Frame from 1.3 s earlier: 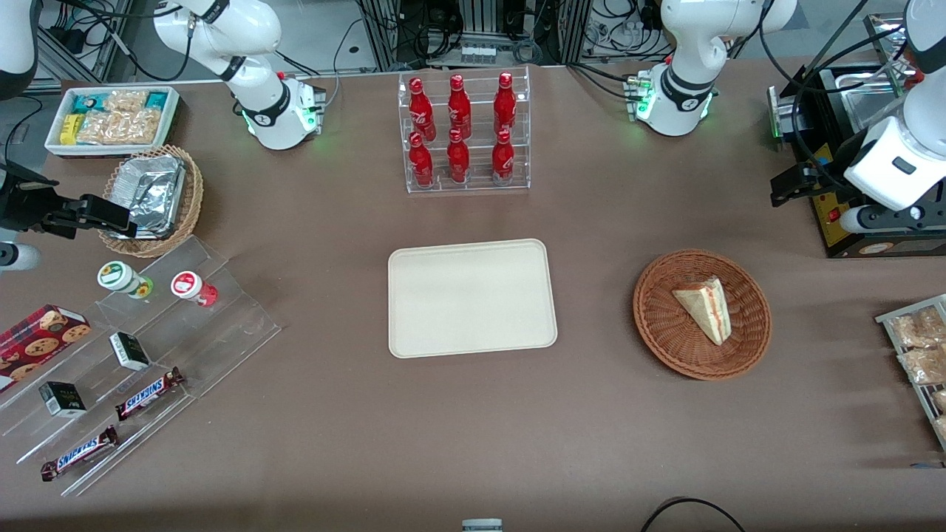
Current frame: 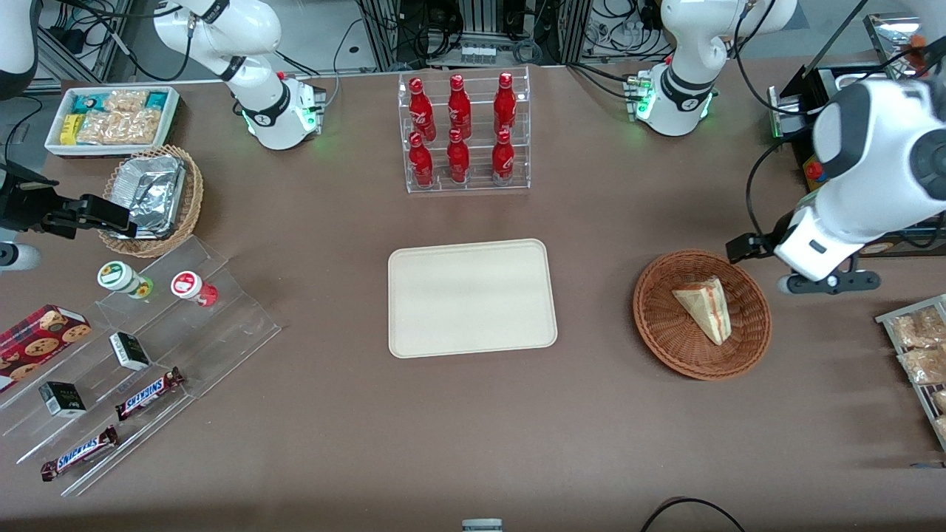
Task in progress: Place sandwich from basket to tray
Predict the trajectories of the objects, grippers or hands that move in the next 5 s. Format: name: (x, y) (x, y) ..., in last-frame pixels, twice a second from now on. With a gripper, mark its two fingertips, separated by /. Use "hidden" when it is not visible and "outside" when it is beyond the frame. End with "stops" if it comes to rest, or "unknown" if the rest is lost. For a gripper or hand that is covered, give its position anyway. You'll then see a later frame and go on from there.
wedge sandwich: (707, 309) (707, 309) (707, 309) (707, 309) (707, 309) (703, 310) (644, 307) (571, 304) (503, 303) (476, 305) (469, 304)
gripper: (733, 259)/(782, 256) (714, 273)/(758, 263) (711, 290)/(745, 268) (703, 305)/(734, 282) (694, 305)/(722, 284) (700, 297)/(710, 289) (653, 285)/(659, 283) (566, 273)/(573, 273) (495, 276)/(501, 275) (469, 288)/(476, 287) (465, 287)/(471, 286)

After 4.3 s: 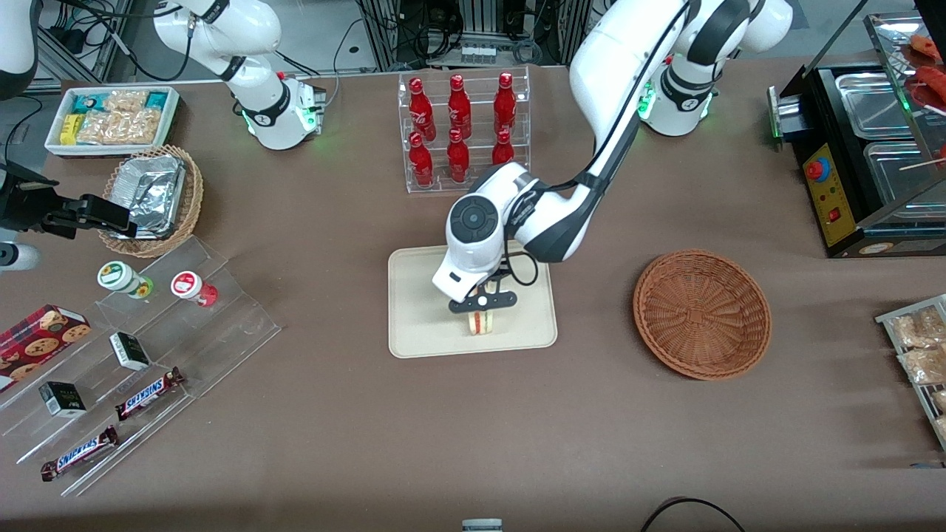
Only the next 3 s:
gripper: (475, 284)/(482, 284) (466, 287)/(472, 286) (462, 286)/(472, 285) (446, 288)/(482, 282) (475, 277)/(521, 274) (598, 284)/(649, 286) (694, 257)/(747, 261)

